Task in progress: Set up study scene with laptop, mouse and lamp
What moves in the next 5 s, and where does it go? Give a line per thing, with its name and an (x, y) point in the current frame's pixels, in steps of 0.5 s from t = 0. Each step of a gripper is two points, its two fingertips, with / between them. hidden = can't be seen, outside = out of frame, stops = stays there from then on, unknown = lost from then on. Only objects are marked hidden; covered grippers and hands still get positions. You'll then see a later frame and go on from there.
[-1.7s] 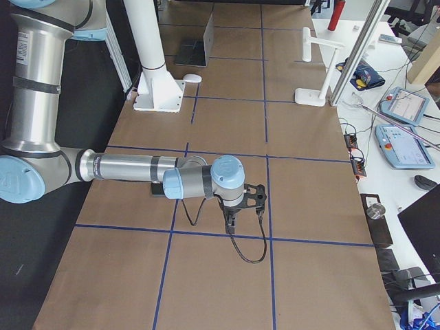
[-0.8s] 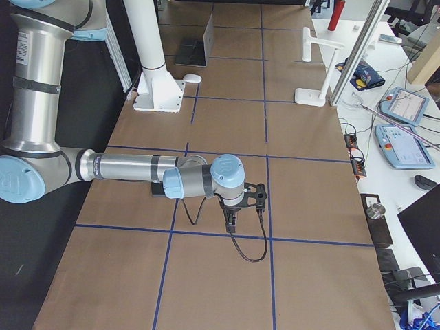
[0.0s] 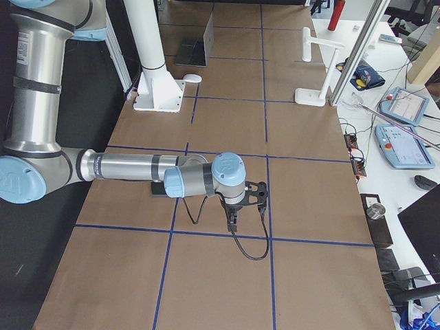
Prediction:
robot's left gripper: outside outside outside outside outside outside (207, 8)/(218, 12) (204, 14)/(216, 17) (201, 17)/(213, 21) (199, 21)/(211, 25) (199, 24)/(211, 28)
robot's right gripper: (235, 202)/(234, 226) (236, 201)/(235, 225) (236, 201)/(235, 225) (238, 199)/(238, 223) (242, 197)/(241, 221) stops

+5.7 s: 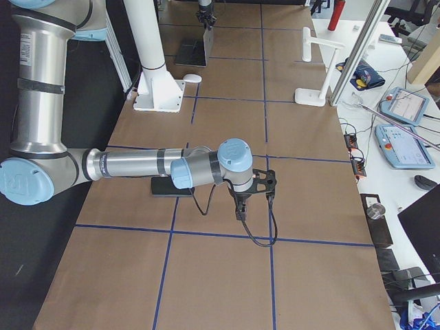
grey laptop: (198, 46) (204, 42) (215, 42) (239, 47) (246, 58) (246, 71) (248, 81) (250, 88) (252, 89) stops
robot's left gripper: (205, 27)/(209, 29) (211, 25)/(212, 25) (224, 18)/(225, 18) (246, 20)/(247, 20) (258, 30)/(259, 30) (260, 43)/(261, 43) (263, 55)/(264, 55) (266, 62)/(267, 61) (267, 64)/(268, 64) stops

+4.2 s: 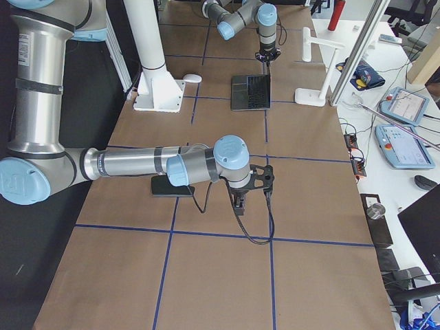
robot's left gripper: (267, 65)/(268, 65) (266, 66)/(267, 66) (266, 66)/(267, 66) (263, 68)/(269, 67) (258, 66)/(274, 63) (255, 60)/(272, 59) (242, 42)/(256, 43) (231, 40)/(241, 45) (221, 46)/(226, 54) (218, 48)/(221, 56) (218, 48)/(220, 56)
robot's right gripper: (243, 185)/(242, 209) (243, 185)/(242, 210) (243, 186)/(242, 210) (244, 186)/(242, 210) (244, 185)/(242, 209) (245, 184)/(243, 208) (245, 177)/(242, 200) (241, 161)/(237, 181) (227, 160)/(222, 178) (208, 164)/(204, 181) (188, 174)/(184, 191)

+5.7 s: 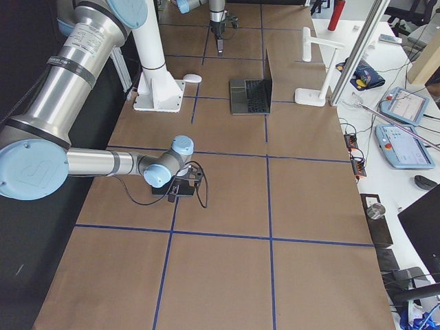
black mouse pad: (172, 185) (172, 185) (172, 185) (184, 171) (196, 158) (214, 142) (229, 129) (240, 124) (245, 123) stops
robot's left gripper: (218, 48)/(220, 56) (217, 47)/(220, 55) (218, 47)/(220, 55) (218, 47)/(220, 55) (218, 47)/(220, 55) (218, 46)/(220, 53) (217, 44)/(219, 52) (217, 44)/(219, 51) (217, 44)/(219, 51) (215, 45)/(217, 53) (205, 52)/(205, 60)
robot's right gripper: (176, 185)/(172, 201) (173, 189)/(171, 201) (172, 195)/(172, 196) (176, 189)/(176, 189) (194, 169)/(194, 169) (213, 144)/(213, 144) (232, 136)/(232, 136) (242, 129)/(242, 130) (245, 128)/(245, 128) (249, 124)/(248, 130) (259, 117)/(256, 133)

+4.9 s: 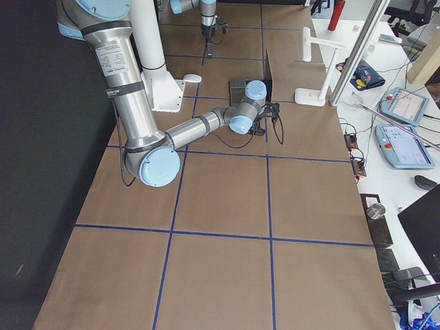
white computer mouse: (192, 78) (192, 78) (192, 78) (192, 78) (192, 78) (193, 78) (194, 77) (195, 76) (204, 77) (217, 79) (229, 86)
robot's left gripper: (208, 50)/(209, 58) (198, 57)/(197, 65) (196, 67)/(195, 76) (193, 70)/(192, 80) (193, 72)/(192, 81) (194, 72)/(192, 82) (194, 74)/(192, 83) (194, 75)/(193, 81) (203, 69)/(202, 75) (218, 73)/(218, 79) (232, 84)/(232, 91)
robot's right gripper: (256, 118)/(254, 133) (263, 116)/(260, 132) (264, 116)/(264, 132) (265, 116)/(264, 132) (265, 116)/(264, 132) (265, 117)/(265, 133) (265, 117)/(264, 133) (265, 117)/(264, 133) (264, 119)/(264, 135) (258, 137)/(260, 154) (249, 162)/(253, 182)

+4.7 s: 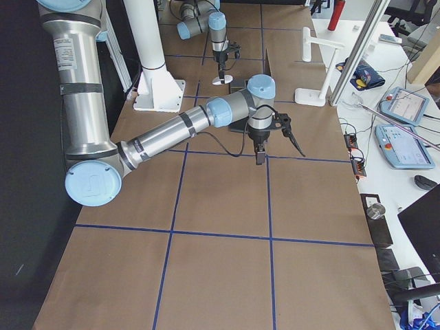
white computer mouse: (222, 80) (233, 89) hidden hidden hidden hidden hidden hidden hidden hidden (244, 122)
robot's left gripper: (224, 77)/(224, 83) (236, 91)/(237, 97) (242, 106)/(243, 113) (244, 112)/(244, 119) (244, 115)/(245, 122) (244, 113)/(246, 122) (247, 102)/(250, 111) (242, 72)/(243, 79) (238, 48)/(237, 55) (242, 29)/(241, 36) (248, 9)/(246, 17)
robot's right gripper: (255, 148)/(258, 166) (246, 167)/(250, 186) (245, 169)/(249, 189) (246, 167)/(249, 187) (246, 167)/(249, 187) (246, 166)/(250, 186) (247, 164)/(252, 184) (242, 170)/(246, 191) (237, 187)/(239, 209) (227, 207)/(227, 231) (224, 212)/(222, 237)

